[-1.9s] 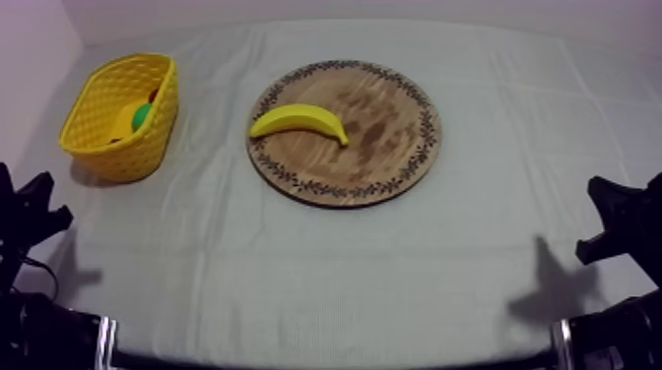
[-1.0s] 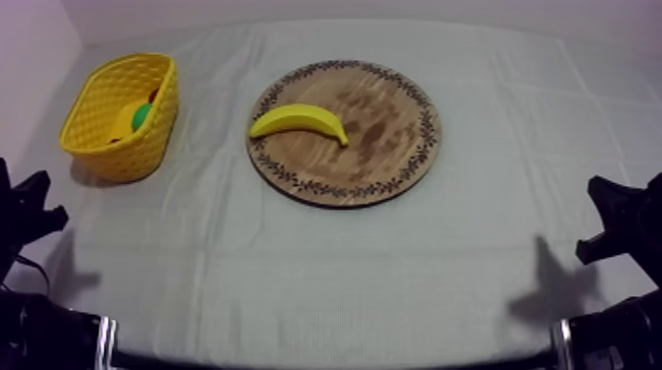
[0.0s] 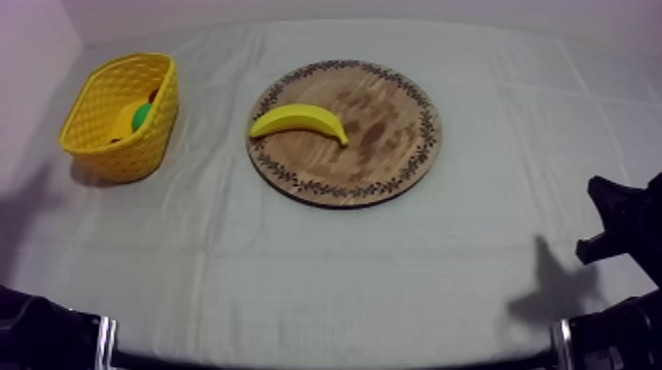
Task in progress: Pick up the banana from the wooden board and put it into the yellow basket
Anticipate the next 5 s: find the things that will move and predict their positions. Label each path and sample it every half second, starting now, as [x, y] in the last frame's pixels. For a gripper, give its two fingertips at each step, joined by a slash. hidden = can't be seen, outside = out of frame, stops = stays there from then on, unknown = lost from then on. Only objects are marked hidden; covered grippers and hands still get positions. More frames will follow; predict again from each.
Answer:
robot's left gripper: outside outside outside outside [266, 9]/[266, 9] [245, 9]/[263, 34] [233, 23]/[257, 72] [250, 65]/[268, 112] [278, 94]/[293, 136] [291, 102]/[306, 140] [298, 98]/[313, 133]

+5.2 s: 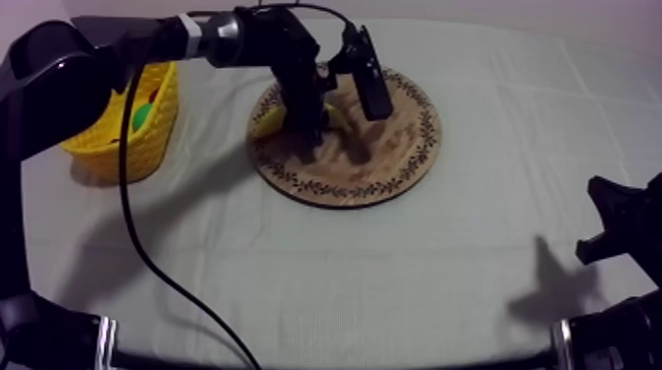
yellow banana: [300, 118] [300, 114] [278, 107] [252, 98] [188, 70] [116, 37] [114, 58] [112, 78] [111, 100] [114, 123] [117, 121]
robot's left gripper: [297, 99]/[311, 133] [294, 107]/[301, 130] [288, 105]/[294, 125] [254, 90]/[264, 110] [173, 55]/[189, 74] [104, 32]/[126, 40] [86, 28]/[109, 29] [95, 74]/[115, 75] [100, 98]/[120, 100] [88, 90]/[125, 94] [82, 55]/[98, 56]

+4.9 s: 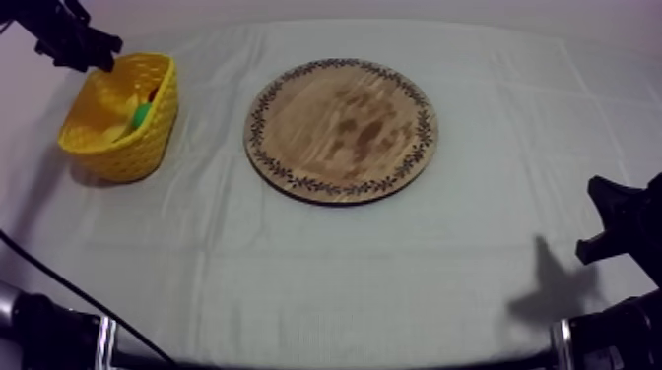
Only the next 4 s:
robot's left gripper: [82, 65]/[109, 66] [56, 35]/[57, 35] [20, 82]/[20, 82] [41, 166]/[41, 166] [52, 183]/[52, 183] stops

